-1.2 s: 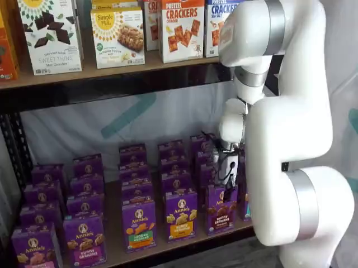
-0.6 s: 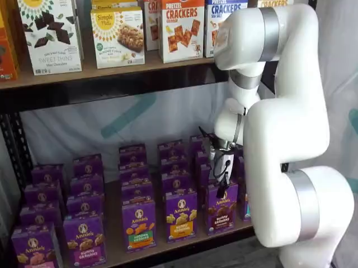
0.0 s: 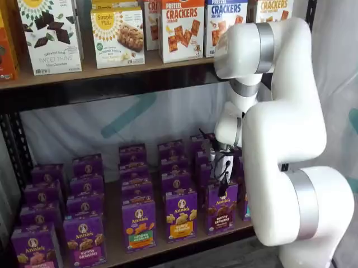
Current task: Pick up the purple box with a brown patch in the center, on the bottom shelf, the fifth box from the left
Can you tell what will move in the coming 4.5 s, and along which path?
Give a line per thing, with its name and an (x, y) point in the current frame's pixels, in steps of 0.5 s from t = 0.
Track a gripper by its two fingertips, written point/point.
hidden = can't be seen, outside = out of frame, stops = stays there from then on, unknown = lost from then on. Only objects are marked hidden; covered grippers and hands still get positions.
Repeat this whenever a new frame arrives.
purple chocolate Bunny Grahams box with brown patch: (222, 209) (222, 209) (222, 209) (222, 209) (222, 209) (222, 210) (222, 210) (223, 210) (225, 213) (227, 215)
robot gripper: (222, 197)/(217, 187) (222, 200)/(216, 190) (222, 204)/(216, 194) (222, 207)/(216, 197) (220, 207)/(216, 199) (219, 205)/(217, 200) (220, 205)/(217, 200) (220, 205)/(218, 200) (222, 206)/(220, 201) (224, 207)/(222, 202)

